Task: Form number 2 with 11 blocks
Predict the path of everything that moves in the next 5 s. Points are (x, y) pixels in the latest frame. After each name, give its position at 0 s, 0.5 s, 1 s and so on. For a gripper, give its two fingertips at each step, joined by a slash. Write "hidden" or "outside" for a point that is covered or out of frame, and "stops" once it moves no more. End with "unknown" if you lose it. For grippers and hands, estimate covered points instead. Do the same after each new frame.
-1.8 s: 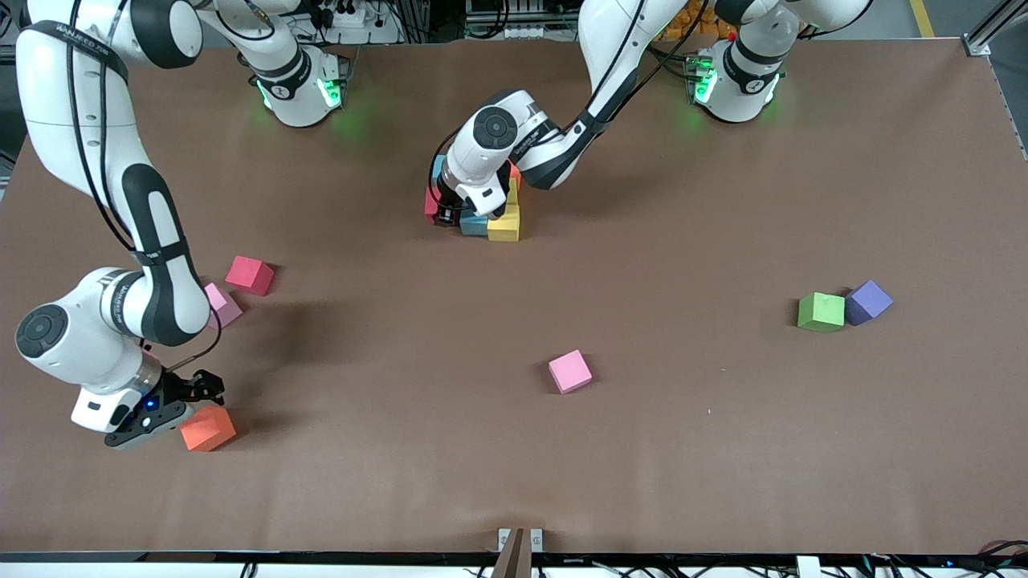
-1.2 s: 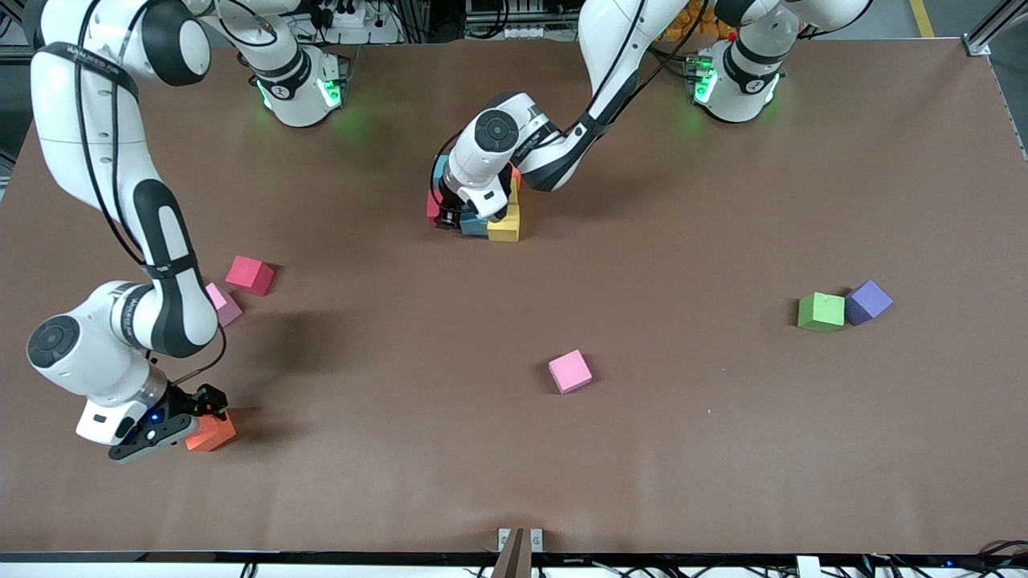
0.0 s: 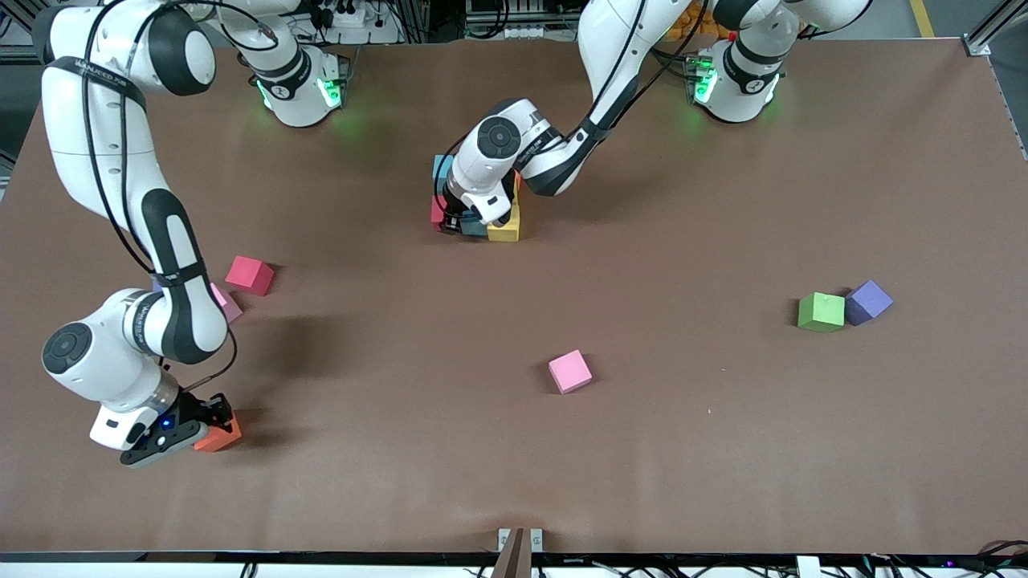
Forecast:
orange block: (217, 429) (261, 423) (307, 401) (352, 367) (385, 332) (397, 309) (394, 305) (395, 302) (402, 297) (411, 287) (430, 267)
robot's left gripper: (443, 226)/(446, 203) (443, 228)/(446, 205) (443, 228)/(446, 205) (442, 227)/(447, 205) (442, 227)/(447, 205) (444, 232)/(449, 210) (445, 233)/(449, 211) (438, 234)/(446, 200) (428, 226)/(437, 191) (455, 203)/(471, 168) (543, 248)/(572, 215)
robot's right gripper: (199, 443)/(227, 431) (242, 438)/(269, 428) (290, 414)/(317, 408) (345, 376)/(372, 373) (383, 336)/(410, 334) (377, 317)/(405, 316) (375, 312)/(402, 312) (374, 308)/(402, 312) (383, 303)/(411, 307) (391, 292)/(418, 294) (417, 268)/(444, 269)

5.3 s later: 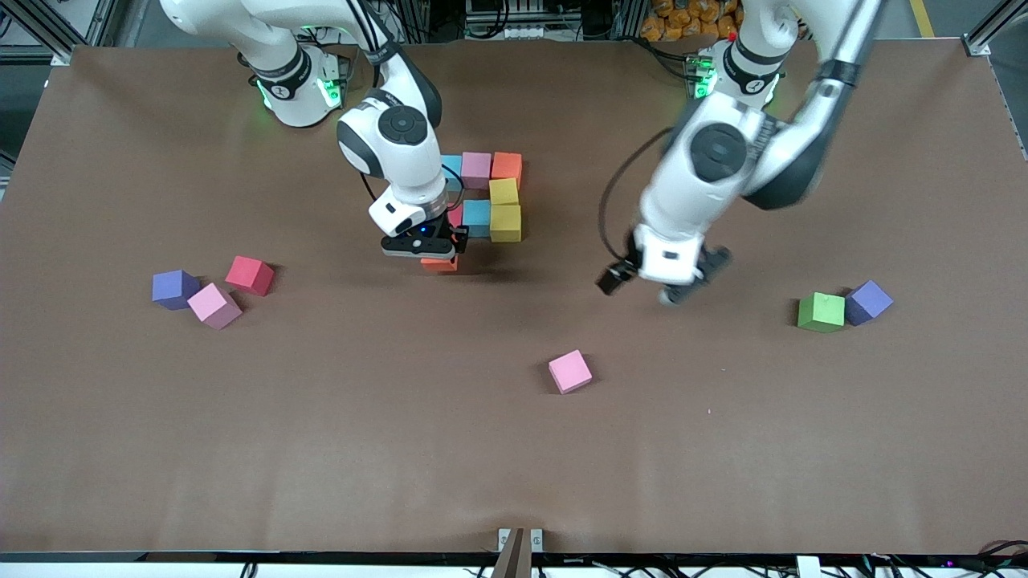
robot's left gripper: (611, 292)/(648, 264) (731, 316)/(776, 305) (802, 310)/(850, 313) (822, 310)/(866, 319) (807, 312)/(849, 321) (805, 314)/(847, 324) (801, 312)/(841, 322) (804, 309)/(845, 320) (807, 310)/(839, 318) (809, 311)/(836, 318) (814, 316)/(841, 323)
robot's right gripper: (425, 259)/(451, 260) (434, 249)/(459, 250) (432, 248)/(457, 250) (431, 249)/(456, 251) (433, 249)/(458, 251) (434, 248)/(458, 251) (434, 248)/(458, 251) (426, 245)/(465, 249) (425, 249)/(465, 253) (407, 263)/(450, 266) (387, 283)/(432, 283)

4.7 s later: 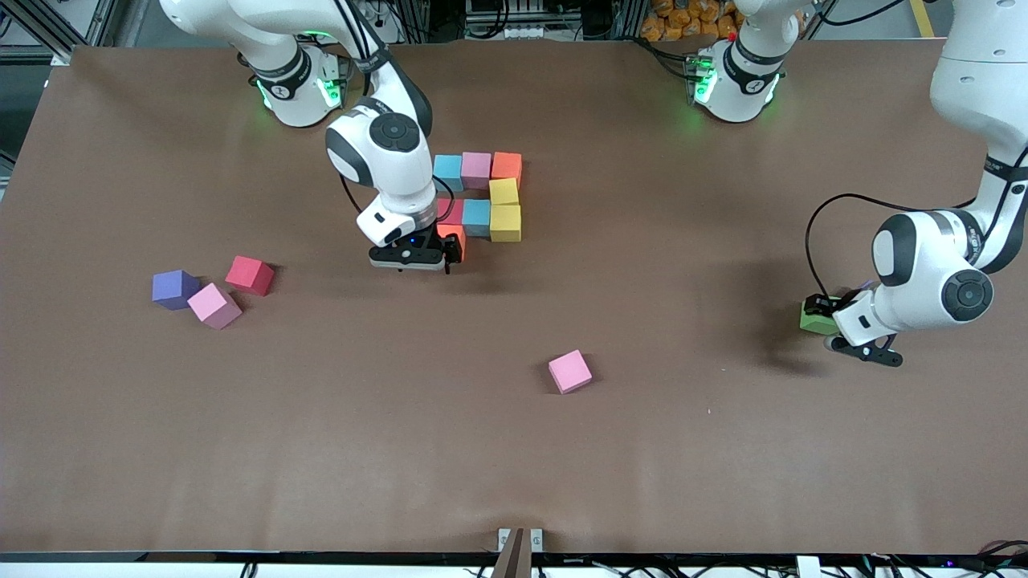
robot's right gripper: (403, 269)/(446, 271) (370, 293)/(415, 291) (311, 303)/(358, 298) (269, 310)/(316, 297) (222, 312)/(266, 292) (186, 309)/(225, 283) (189, 323)/(223, 294) (187, 328)/(221, 300) (185, 319)/(217, 294) (193, 315)/(213, 299) (206, 323)/(226, 308)

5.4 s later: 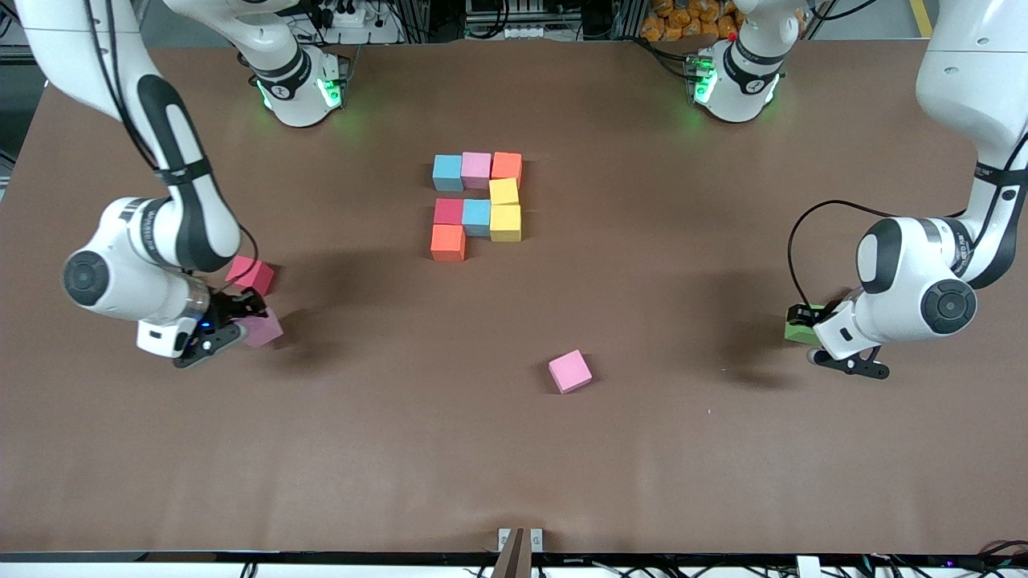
pink block: (259, 326) (323, 316) (374, 312) (423, 303) (440, 295) (446, 289) (445, 281) (445, 276) stops
green block: (808, 324) (773, 319) (703, 307) (639, 287) (621, 283) (621, 286) (620, 284) (636, 293) (665, 308) (650, 301) (618, 285)
robot's left gripper: (793, 322)/(821, 328) (759, 318)/(788, 322) (687, 307)/(716, 309) (627, 287)/(656, 290) (605, 282)/(634, 285) (609, 286)/(638, 288) (606, 285)/(635, 286) (622, 295)/(650, 295) (652, 311)/(681, 309) (635, 306)/(662, 298) (604, 294)/(629, 279)
robot's right gripper: (242, 326)/(264, 314) (307, 314)/(331, 305) (361, 306)/(386, 301) (407, 296)/(431, 293) (427, 287)/(450, 286) (433, 282)/(456, 281) (433, 273)/(455, 272) (432, 269)/(454, 269) stops

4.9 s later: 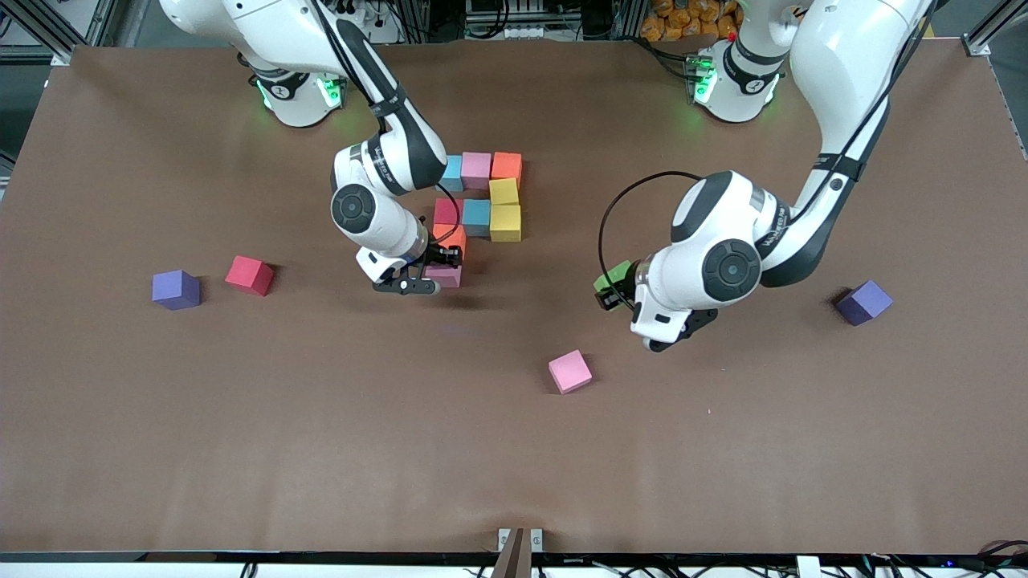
green block: (617, 284) (621, 287) (624, 289) (625, 289) (625, 289) (625, 289) (605, 283) (550, 279) (603, 313) (651, 329) (665, 332)
robot's left gripper: (604, 294)/(630, 279) (610, 299)/(634, 283) (613, 301)/(637, 285) (613, 301)/(637, 285) (613, 301)/(637, 285) (613, 301)/(637, 285) (592, 293)/(617, 278) (535, 281)/(561, 271) (591, 319)/(616, 306) (656, 345)/(682, 332) (650, 340)/(676, 328)
robot's right gripper: (432, 263)/(455, 264) (434, 260)/(457, 262) (434, 259)/(458, 261) (426, 251)/(463, 255) (430, 249)/(468, 253) (404, 257)/(445, 259) (358, 284)/(402, 279) (287, 296)/(331, 289) (225, 295)/(269, 287) (200, 294)/(244, 286) (192, 279)/(233, 274)

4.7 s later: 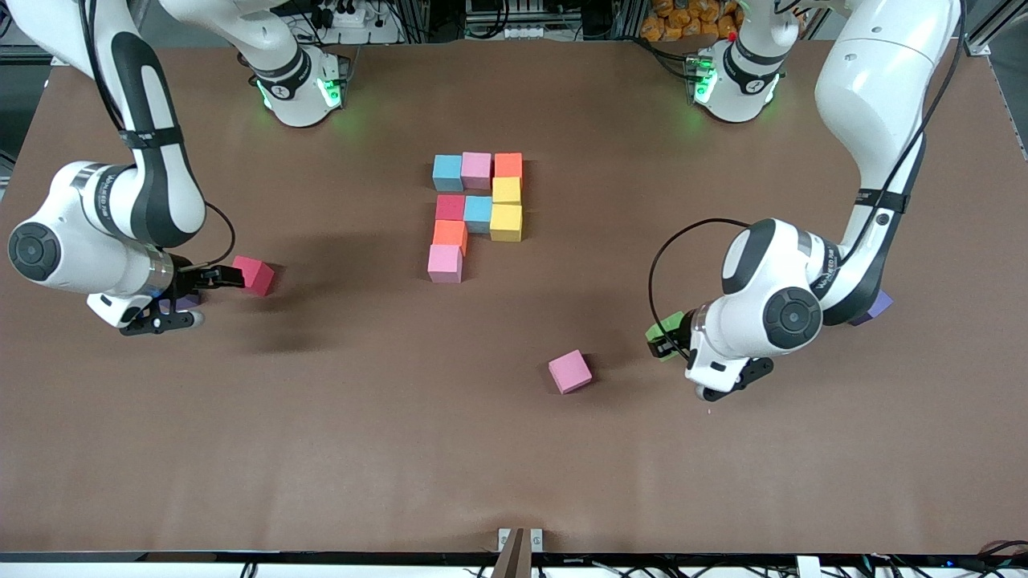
green block: (668, 334) (664, 331) (666, 331) (667, 331) (667, 331) (667, 331) (667, 331) (672, 332) (691, 338) (709, 345) (729, 352)
red block: (249, 275) (249, 275) (249, 275) (249, 275) (249, 276) (253, 276) (271, 279) (310, 285) (383, 283) (439, 275) hidden
robot's left gripper: (656, 343)/(682, 331) (651, 339)/(677, 327) (655, 340)/(681, 327) (655, 339)/(681, 327) (655, 339)/(680, 327) (655, 339)/(680, 327) (654, 339)/(680, 327) (659, 341)/(684, 328) (684, 349)/(709, 335) (702, 357)/(726, 342) (724, 366)/(748, 348)
robot's right gripper: (198, 289)/(241, 283) (194, 273)/(234, 270) (213, 266)/(249, 270) (226, 266)/(261, 272) (227, 271)/(262, 278) (240, 273)/(263, 278) (257, 275)/(277, 277) (293, 286)/(315, 282) (370, 283)/(393, 271) (449, 272)/(469, 254) (477, 272)/(490, 251)

